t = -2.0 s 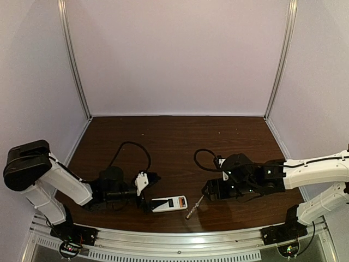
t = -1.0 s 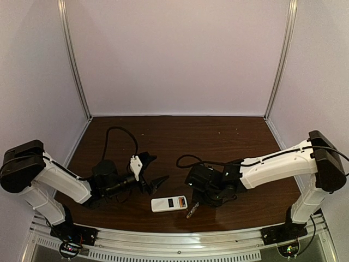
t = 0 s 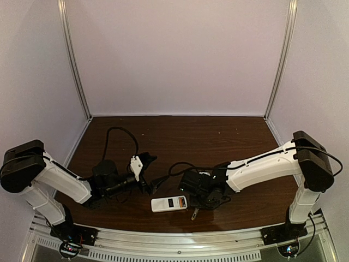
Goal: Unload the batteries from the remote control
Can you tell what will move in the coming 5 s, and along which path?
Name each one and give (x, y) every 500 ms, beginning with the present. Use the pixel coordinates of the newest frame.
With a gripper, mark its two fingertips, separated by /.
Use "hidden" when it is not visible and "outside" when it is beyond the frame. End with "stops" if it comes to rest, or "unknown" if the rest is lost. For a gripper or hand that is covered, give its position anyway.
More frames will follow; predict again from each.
clear-handled screwdriver: (198, 207) (198, 207) (198, 208) (200, 208) (202, 207) (202, 206) (202, 206) (203, 206) (207, 188) (203, 182) (194, 183)
robot's left gripper: (156, 157)/(168, 176) (156, 157)/(168, 176) (156, 157)/(168, 176) (156, 157)/(167, 176) (161, 161)/(168, 178) (165, 164)/(170, 182) (165, 165)/(169, 183) (164, 165)/(169, 183) (167, 166)/(171, 184) (175, 169)/(175, 184) (179, 170)/(179, 178)
robot's right gripper: (197, 202)/(202, 202) (198, 203)/(204, 202) (196, 206)/(199, 205) (195, 204)/(197, 204) (202, 198)/(202, 198) (200, 200)/(211, 197) (198, 212)/(208, 209) (205, 210)/(207, 210) (209, 190)/(212, 189) (206, 191)/(208, 190) (200, 192)/(202, 189)

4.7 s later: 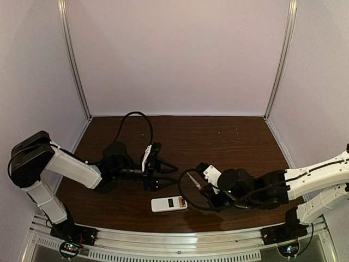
clear-handled screwdriver: (198, 185) (192, 182) (189, 182) (187, 183) (187, 183) (188, 184) (189, 182) (190, 179) (188, 181) (186, 181) (184, 181)
robot's left gripper: (177, 169)/(177, 181) (181, 173)/(180, 179) (182, 178)/(181, 181) (184, 178)/(183, 181) (184, 180)/(184, 181) (184, 180)/(183, 181) (183, 174)/(183, 175) (182, 171)/(182, 172) (178, 174)/(178, 174) (174, 173)/(174, 173) (171, 173)/(171, 173)
robot's right gripper: (201, 192)/(203, 190) (198, 189)/(200, 187) (195, 190)/(197, 187) (194, 192)/(195, 189) (194, 191)/(196, 189) (190, 189)/(209, 176) (196, 181)/(207, 174) (198, 177)/(203, 171) (186, 179)/(189, 173) (183, 180)/(185, 176) (178, 181)/(180, 178)

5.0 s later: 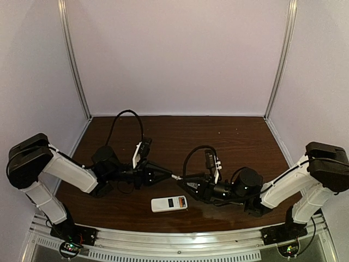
clear-handled screwdriver: (184, 181) (182, 183) (179, 187) (178, 188) (177, 187) (176, 184) (176, 182) (176, 183) (168, 170) (184, 162) (190, 174)
robot's left gripper: (171, 173)/(171, 173) (169, 174)/(169, 175) (167, 180)/(167, 180) (165, 179)/(165, 180) (165, 178)/(164, 179) (163, 178)/(163, 178) (162, 177)/(161, 177) (161, 177)/(161, 178) (158, 165)/(157, 181) (160, 160)/(160, 184) (167, 163)/(167, 186)
robot's right gripper: (178, 181)/(180, 178) (176, 182)/(177, 179) (173, 185)/(174, 183) (170, 187)/(171, 186) (169, 187)/(171, 185) (169, 184)/(171, 183) (169, 180)/(170, 179) (169, 180)/(170, 179) (173, 170)/(173, 169) (189, 161)/(190, 160) (193, 173)/(195, 173)

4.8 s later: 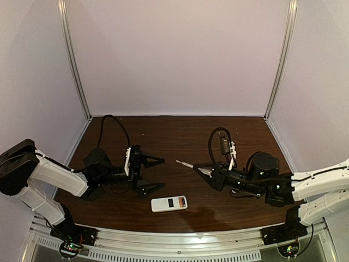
clear-handled screwdriver: (192, 166) (188, 182) (182, 184) (182, 186) (180, 187) (178, 182) (178, 182) (179, 184) (180, 185) (181, 186) (183, 186)
robot's left gripper: (164, 160)/(164, 184) (171, 172)/(168, 190) (175, 183)/(174, 189) (178, 186)/(177, 189) (179, 189)/(179, 190) (180, 186)/(180, 187) (181, 184)/(181, 185) (181, 186)/(180, 187) (180, 188)/(180, 189) stops
robot's right gripper: (194, 167)/(195, 166) (189, 182)/(191, 181) (181, 185)/(183, 183) (182, 185)/(184, 184) (182, 187)/(183, 185) (179, 187)/(188, 181) (181, 184)/(188, 180) (181, 185)/(189, 180) (181, 186)/(187, 183) (181, 186)/(186, 183) (182, 186)/(184, 185)

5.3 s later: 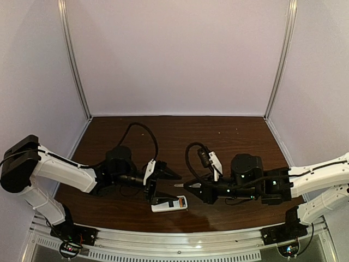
white remote control: (169, 204) (169, 204) (169, 204) (169, 204) (169, 204) (169, 204) (169, 203) (170, 199) (171, 189) (171, 177) (174, 175)
clear-handled screwdriver: (187, 186) (198, 186) (203, 189) (204, 192) (204, 192) (204, 192) (204, 192) (204, 192) (203, 191) (204, 188) (207, 182)
robot's left gripper: (181, 178)/(178, 199) (174, 169)/(177, 193) (173, 178)/(176, 201) (163, 192)/(165, 213) (162, 196)/(164, 216) (164, 196)/(167, 213) (168, 196)/(170, 210) (168, 196)/(170, 208) (168, 186)/(172, 199) (166, 169)/(172, 181) (169, 169)/(174, 182)
robot's right gripper: (185, 185)/(186, 185) (195, 186)/(197, 185) (201, 189)/(203, 188) (203, 192)/(205, 191) (203, 192)/(205, 191) (202, 192)/(204, 191) (202, 192)/(204, 191) (202, 193)/(204, 192) (200, 192)/(203, 191) (200, 189)/(203, 188) (204, 182)/(206, 182)

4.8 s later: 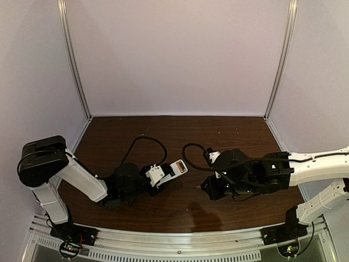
white remote control: (172, 172) (176, 178) (178, 179) (179, 179) (180, 179) (181, 180) (181, 181) (181, 181) (180, 183) stops
clear-handled screwdriver: (205, 186) (207, 179) (205, 177) (203, 175) (200, 175) (198, 176) (198, 177) (197, 179) (196, 180) (196, 181) (203, 181)
robot's left gripper: (166, 167)/(172, 179) (172, 173)/(176, 186) (175, 173)/(179, 186) (176, 173)/(180, 186) (176, 174)/(180, 187) (177, 173)/(181, 186) (177, 176)/(180, 188) (177, 176)/(180, 188) (177, 177)/(180, 190) (177, 179)/(179, 192) (177, 180)/(179, 193)
robot's right gripper: (202, 186)/(205, 185) (203, 179)/(206, 179) (199, 179)/(202, 178) (198, 175)/(201, 175) (198, 174)/(200, 174) (198, 176)/(201, 176) (199, 176)/(201, 176) (198, 178)/(201, 177) (197, 180)/(199, 179) (197, 181)/(199, 181) (199, 182)/(201, 182)

